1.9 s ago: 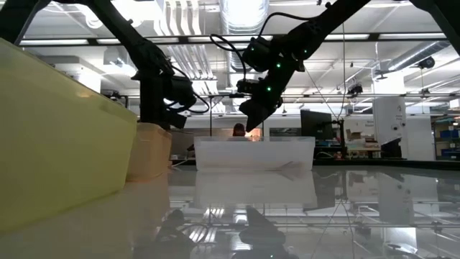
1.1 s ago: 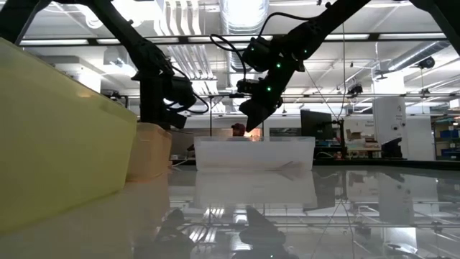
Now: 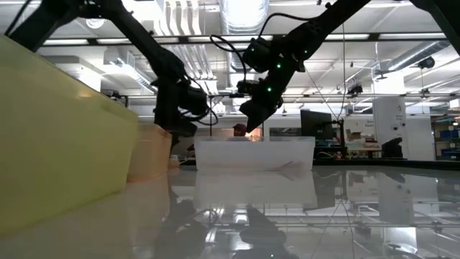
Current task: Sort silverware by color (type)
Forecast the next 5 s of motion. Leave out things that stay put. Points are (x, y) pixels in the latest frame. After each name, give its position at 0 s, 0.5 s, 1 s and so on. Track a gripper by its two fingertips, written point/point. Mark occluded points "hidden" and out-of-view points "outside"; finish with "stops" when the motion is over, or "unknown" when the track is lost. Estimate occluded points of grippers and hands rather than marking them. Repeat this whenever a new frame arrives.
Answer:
pink-handled fork: (168, 164) (168, 163) (177, 138) (209, 109) (228, 115) (251, 150) (254, 158) stops
robot's left gripper: (156, 166)/(159, 166) (160, 165)/(161, 165) (170, 142)/(170, 142) (222, 94)/(223, 94) (247, 106)/(248, 105) (251, 109)/(253, 107) (196, 117)/(196, 116) (155, 143)/(156, 143) (138, 156)/(139, 157) (138, 157)/(140, 158) (126, 158)/(127, 159)
robot's right gripper: (250, 130)/(253, 127) (251, 130)/(254, 127) (251, 122)/(254, 118) (271, 91)/(275, 88) (277, 100)/(281, 96) (280, 99)/(283, 95) (287, 103)/(290, 99) stops

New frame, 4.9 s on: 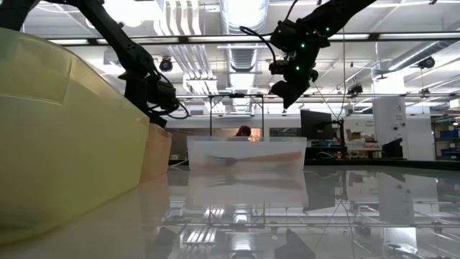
robot's left gripper: (128, 157)/(129, 158) (124, 163)/(126, 164) (133, 153)/(135, 154) (129, 156)/(132, 158) (130, 156)/(132, 158) (127, 158)/(128, 159) (129, 153)/(130, 153) (131, 152)/(131, 153) (126, 149)/(124, 149) (137, 156)/(137, 156) (140, 159)/(140, 159)
robot's right gripper: (287, 106)/(291, 102) (284, 104)/(288, 101) (279, 105)/(283, 102) (278, 105)/(282, 102) (278, 105)/(282, 102) (283, 114)/(286, 111) stops

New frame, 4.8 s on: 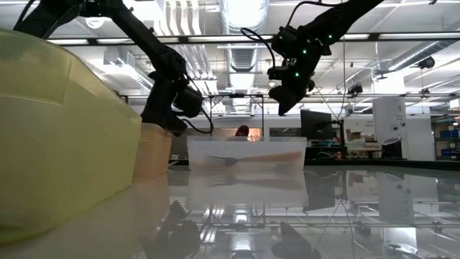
pink-handled fork: (164, 165) (166, 165) (168, 165) (170, 165) (170, 165) (170, 165) (169, 165) (164, 164) (151, 127) (138, 86) (139, 72)
robot's left gripper: (137, 157)/(137, 157) (141, 161)/(141, 161) (153, 164)/(153, 164) (164, 163)/(164, 163) (154, 145)/(154, 145) (125, 153)/(126, 156) (115, 160)/(119, 162) (111, 164)/(112, 164) (121, 150)/(123, 150) (128, 108)/(130, 107) (43, 69)/(42, 62)

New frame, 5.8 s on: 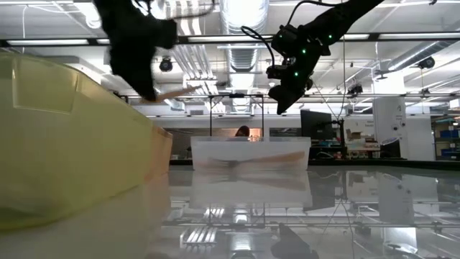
pink-handled fork: (177, 93) (224, 115) (241, 134) (243, 165) stops
robot's left gripper: (149, 101)/(150, 100) (198, 122)/(199, 122) (212, 133)/(213, 133) (195, 129)/(197, 130) (146, 137)/(148, 138) (137, 155)/(141, 156) (131, 163)/(136, 166) (131, 171)/(133, 172) (134, 164)/(134, 164) (131, 159)/(131, 159) (100, 155)/(103, 156)

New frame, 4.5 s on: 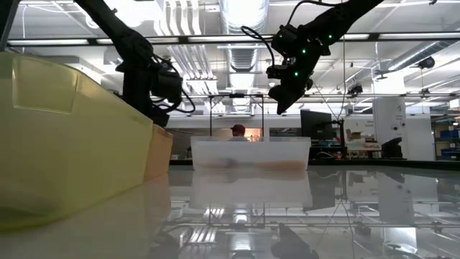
dark gray utensil: hidden hidden hidden hidden hidden (155, 105) (140, 49) (75, 27) (63, 31) hidden hidden
robot's left gripper: (131, 159)/(131, 159) (100, 155)/(103, 156) (94, 168)/(100, 171) (100, 171)/(100, 171) (119, 146)/(119, 146) (150, 108)/(150, 108) (141, 55)/(141, 55) (49, 36)/(49, 36) (3, 40)/outside (96, 47)/(93, 41) (129, 105)/(129, 105)

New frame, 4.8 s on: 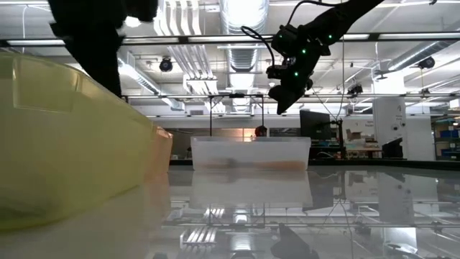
robot's left gripper: (116, 97)/(117, 98) (140, 117)/(140, 117) (121, 138)/(121, 138) (95, 129)/(95, 129) (180, 114)/(180, 114) (214, 81)/(214, 81) (159, 80)/(159, 80) (120, 88)/(120, 88) (109, 94)/(109, 94) stops
robot's right gripper: (280, 111)/(283, 108) (280, 111)/(283, 108) (280, 111)/(283, 108) (280, 111)/(283, 108) (280, 111)/(283, 108) (280, 111)/(283, 108) (280, 111)/(284, 108) (278, 107)/(282, 104) (292, 101)/(296, 98) (335, 96)/(339, 93) (368, 110)/(372, 107)

